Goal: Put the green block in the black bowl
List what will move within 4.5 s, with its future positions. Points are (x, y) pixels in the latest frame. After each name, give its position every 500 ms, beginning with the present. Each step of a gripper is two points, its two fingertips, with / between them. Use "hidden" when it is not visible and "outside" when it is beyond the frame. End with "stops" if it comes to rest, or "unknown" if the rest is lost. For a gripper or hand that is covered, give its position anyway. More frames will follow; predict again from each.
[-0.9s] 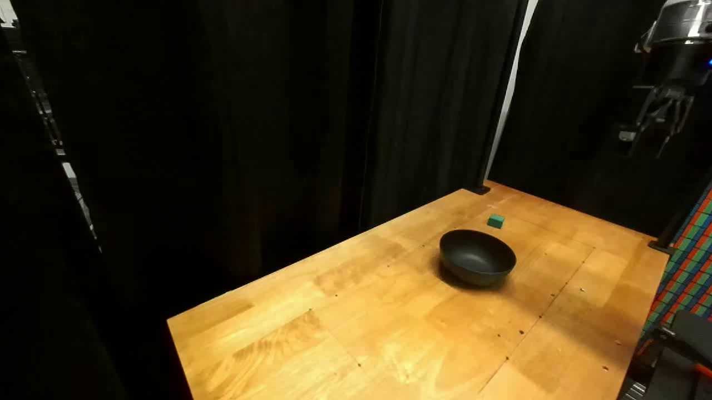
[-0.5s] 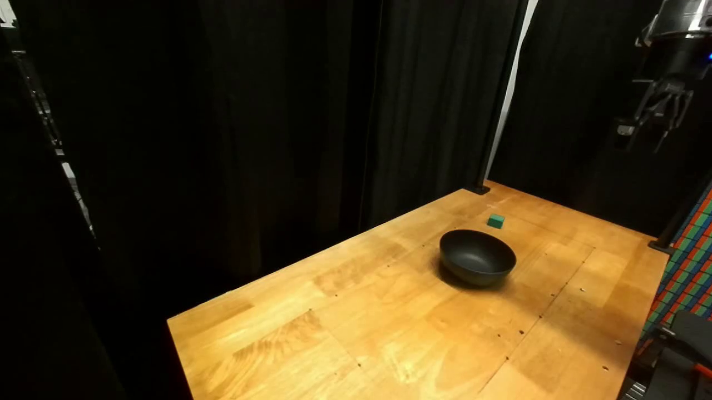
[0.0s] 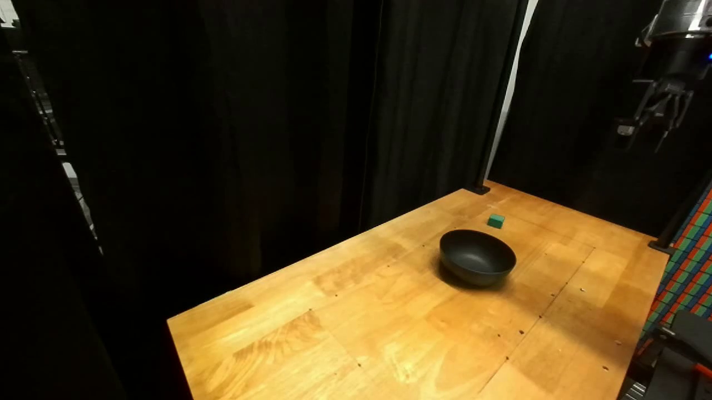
green block: (496, 221) (496, 221) (496, 221) (496, 221) (496, 221) (497, 221) (497, 221) (498, 220) (506, 211) (514, 201)
gripper: (648, 152)/(623, 151) (649, 152)/(623, 151) (606, 170)/(579, 171) (545, 192)/(516, 194) (523, 203)/(493, 203) (519, 212)/(489, 209) (514, 219)/(485, 216) (506, 225)/(490, 223) (515, 210)/(500, 208) (525, 199)/(507, 197)

